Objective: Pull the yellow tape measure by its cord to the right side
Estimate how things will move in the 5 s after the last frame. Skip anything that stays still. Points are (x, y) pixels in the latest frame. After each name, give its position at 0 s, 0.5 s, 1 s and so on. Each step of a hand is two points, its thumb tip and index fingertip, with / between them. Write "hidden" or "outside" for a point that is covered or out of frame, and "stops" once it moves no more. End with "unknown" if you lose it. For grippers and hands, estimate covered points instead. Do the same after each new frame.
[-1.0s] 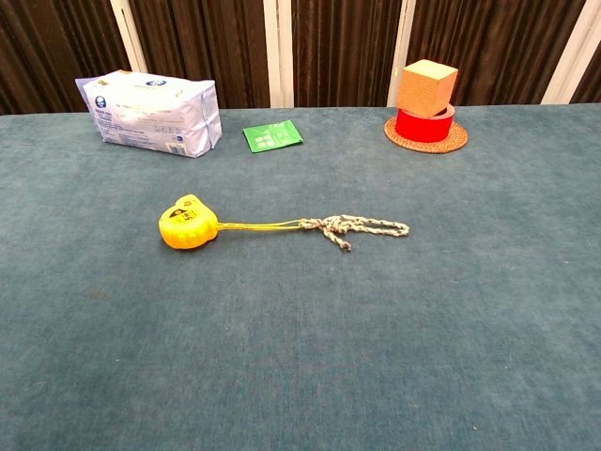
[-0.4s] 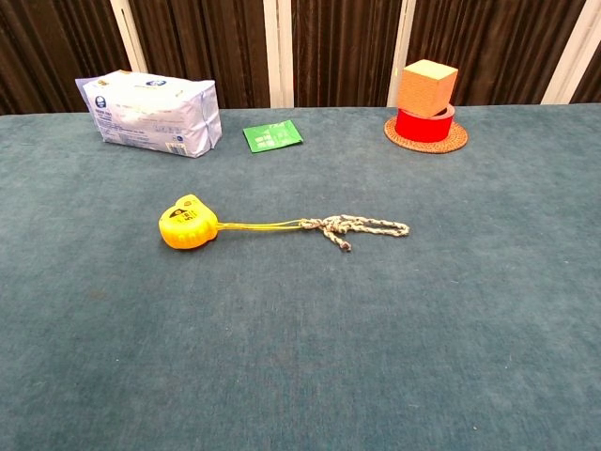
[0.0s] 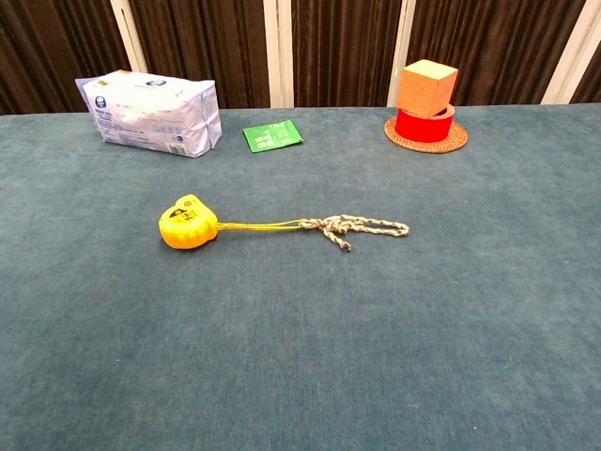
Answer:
yellow tape measure: (189, 224) (189, 224) (189, 224) (189, 224) (189, 224) (189, 224) (189, 224) (189, 224) (189, 224) (204, 227) (264, 234)
knotted braided cord: (352, 227) (352, 227) (352, 227) (352, 227) (352, 227) (352, 227) (352, 227) (352, 227) (354, 227) (371, 221) (427, 204)
five-fingered robot hand: outside outside (496, 201)/(482, 171) (439, 232)/(432, 209) (410, 237)/(408, 224) (408, 237)/(407, 226) (402, 239)/(400, 228) (396, 238)/(395, 228) (400, 236)/(400, 226) (423, 221)/(422, 211) (480, 194)/(480, 185)

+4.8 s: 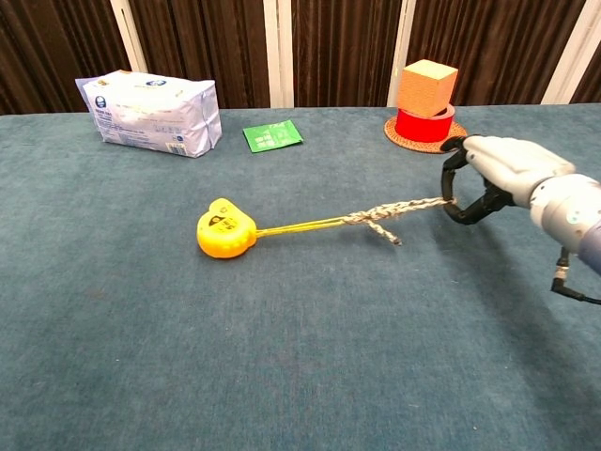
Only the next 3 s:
yellow tape measure: (226, 230) (320, 239) (436, 240) (528, 236) (556, 234) stops
knotted braided cord: (394, 213) (476, 190) (559, 173) hidden hidden hidden hidden
five-fingered robot hand: (448, 207)/(448, 198) (529, 174)/(529, 166) outside outside outside outside outside

